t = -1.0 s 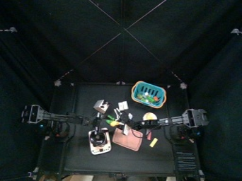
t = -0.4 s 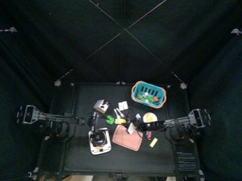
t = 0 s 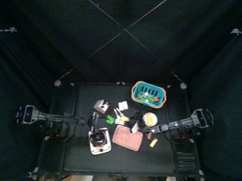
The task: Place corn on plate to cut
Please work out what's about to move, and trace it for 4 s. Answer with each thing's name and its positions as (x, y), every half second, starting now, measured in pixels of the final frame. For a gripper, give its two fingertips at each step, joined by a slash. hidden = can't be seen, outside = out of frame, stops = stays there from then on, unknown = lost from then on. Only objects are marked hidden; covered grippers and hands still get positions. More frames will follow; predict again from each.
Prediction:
yellow toy corn: (125, 119) (129, 123) (129, 130) (128, 135) (127, 136) (125, 137) (123, 139) stops
robot's right gripper: (125, 124)/(128, 120) (129, 128)/(133, 124) (127, 135)/(132, 132) (125, 139)/(131, 137) (124, 139)/(130, 137) (123, 141)/(129, 138) (121, 142)/(128, 139) (118, 140)/(125, 136) (118, 138)/(125, 135)

